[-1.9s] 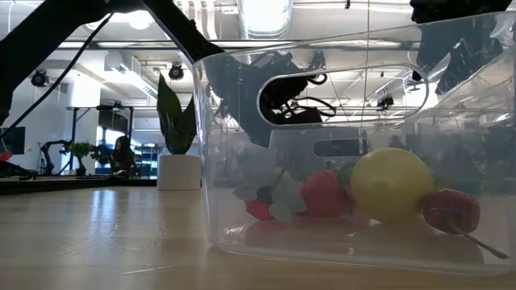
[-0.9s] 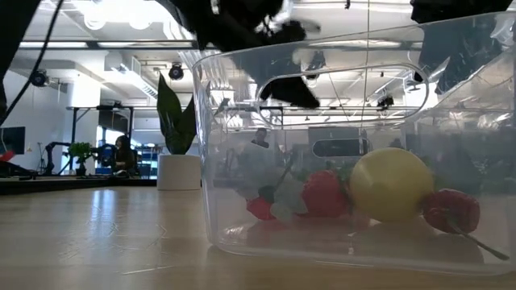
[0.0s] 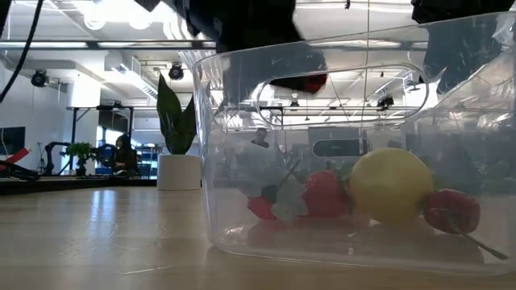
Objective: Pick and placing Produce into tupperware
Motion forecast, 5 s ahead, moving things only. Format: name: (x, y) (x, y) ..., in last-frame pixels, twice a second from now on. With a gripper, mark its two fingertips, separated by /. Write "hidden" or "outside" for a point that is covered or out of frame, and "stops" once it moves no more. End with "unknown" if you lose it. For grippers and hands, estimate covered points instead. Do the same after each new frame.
dark red cherry: (313, 80) (338, 162) (339, 179) (342, 205) stops
robot's left gripper: (315, 90)/(320, 81) (328, 120)/(351, 84) (297, 108)/(309, 91) (296, 161)/(300, 157) (308, 168)/(313, 166) (311, 177)/(315, 177) (310, 188)/(314, 189) (311, 187)/(314, 188) (311, 187)/(314, 188) (310, 186)/(313, 187) (327, 131)/(330, 129)
robot's right gripper: (422, 84)/(438, 93) (422, 82)/(438, 92) (419, 64)/(436, 79) (414, 54)/(433, 72) (415, 55)/(435, 73) (417, 57)/(437, 74) (417, 57)/(437, 74) (417, 57)/(437, 74) (414, 54)/(433, 72) (415, 54)/(433, 71) (421, 55)/(439, 74)

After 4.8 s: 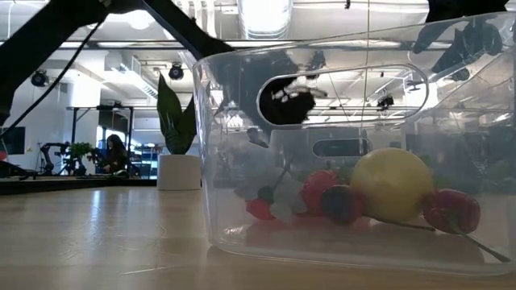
small red fruit: hidden (340, 68) (292, 138) (309, 173) hidden hidden hidden hidden hidden hidden hidden
robot's left gripper: (316, 164)/(318, 164) (346, 76)/(349, 69) (297, 144)/(304, 132) (308, 151)/(330, 121) (307, 106)/(326, 59) (232, 107)/(238, 75) (200, 83)/(207, 60) (188, 98)/(196, 77) (186, 102)/(193, 82) (184, 100)/(190, 79) (171, 98)/(178, 74)
robot's right gripper: (415, 54)/(433, 71) (431, 62)/(448, 80) (440, 70)/(458, 87) (443, 72)/(466, 89) (439, 102)/(462, 113) (383, 167)/(406, 173) (378, 194)/(397, 196) (378, 191)/(390, 193) (381, 173)/(388, 175) (356, 42)/(362, 63) (362, 60)/(378, 80)

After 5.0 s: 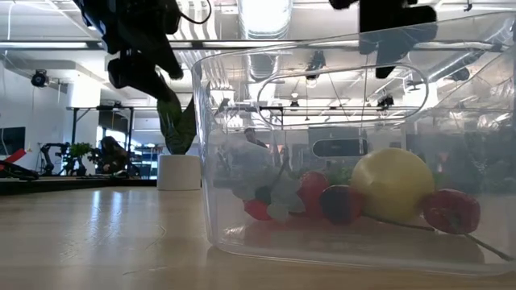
small yellow lemon: hidden hidden hidden hidden hidden (339, 132) (317, 162) (299, 186) (298, 186) stops
robot's left gripper: (171, 98)/(178, 74) (172, 99)/(175, 79) (175, 105)/(174, 92) (176, 106)/(175, 94) (175, 107)/(175, 95) (169, 112)/(170, 101) (163, 118)/(170, 102) stops
robot's right gripper: (362, 60)/(378, 80) (333, 139)/(368, 145) (340, 185)/(377, 184) (343, 191)/(371, 189) (341, 178)/(359, 178) (333, 52)/(348, 69) (332, 37)/(358, 76) (368, 97)/(398, 110) (369, 158)/(390, 161) (351, 171)/(371, 174) (361, 184)/(377, 188)

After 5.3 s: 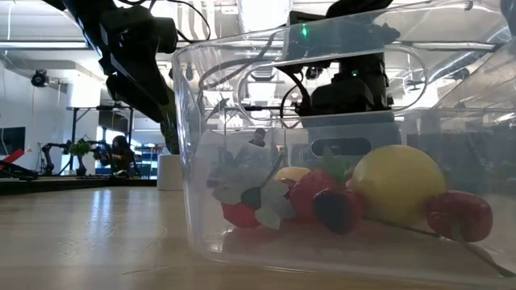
red strawberry: hidden hidden hidden hidden (311, 79) (327, 118) (342, 157) stops
robot's left gripper: (163, 118)/(167, 103) (163, 118)/(167, 103) (163, 118)/(168, 103) (163, 118)/(168, 103) (164, 119)/(168, 104) (171, 115)/(177, 97) (172, 116)/(178, 99) (179, 130)/(186, 122) (198, 123)/(205, 115) (217, 133)/(224, 124) (284, 154)/(289, 141)
robot's right gripper: (357, 186)/(371, 190) (373, 196)/(382, 198) (361, 193)/(370, 196) (352, 194)/(359, 196) (310, 118)/(319, 128) (361, 48)/(365, 84) (341, 116)/(364, 121) (322, 168)/(345, 169) (318, 189)/(341, 188) (310, 156)/(332, 158) (335, 82)/(355, 88)

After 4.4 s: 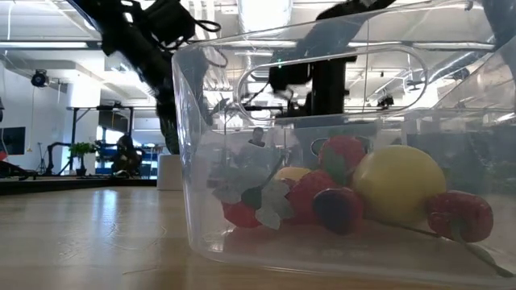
red strawberry: (342, 157) (342, 157) (342, 157) (342, 157) (342, 157) (342, 157) (342, 157) (342, 157) (338, 158) (330, 159) (324, 161)
dark red cherry: hidden hidden hidden hidden hidden hidden hidden (315, 66) (313, 73) (301, 139) (292, 193)
robot's left gripper: (204, 130)/(212, 122) (270, 149)/(276, 136) (321, 160)/(332, 151) (327, 181)/(339, 176) (329, 182)/(339, 183) (335, 189)/(341, 190) (322, 141)/(325, 140) (317, 72)/(319, 68) (323, 55)/(327, 44) (326, 156)/(332, 149) (327, 115)/(350, 74)
robot's right gripper: (313, 172)/(335, 173) (327, 87)/(348, 93) (354, 83)/(374, 87) (368, 69)/(387, 74) (369, 69)/(388, 74) (369, 69)/(388, 74) (372, 92)/(391, 100) (392, 143)/(414, 150) (395, 149)/(414, 154) (390, 145)/(409, 151) (369, 139)/(385, 147)

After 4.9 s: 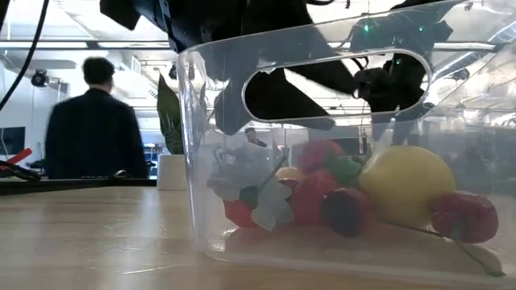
pinkish red fruit: hidden hidden hidden hidden hidden (360, 92) (385, 127) (367, 155) stops
robot's left gripper: (330, 123)/(349, 93) (286, 74)/(306, 22) (243, 33)/outside (229, 55)/(240, 16) (230, 55)/(240, 16) (229, 57)/(238, 19) (230, 54)/(240, 15) (233, 50)/(243, 10) (259, 28)/outside (285, 84)/(302, 57) (309, 142)/(323, 130)
robot's right gripper: (376, 141)/(394, 149) (356, 160)/(372, 166) (334, 184)/(350, 186) (344, 189)/(357, 190) (337, 185)/(345, 186) (356, 98)/(360, 109) (378, 80)/(378, 103) (342, 19)/(345, 57) outside/(379, 14) outside outside

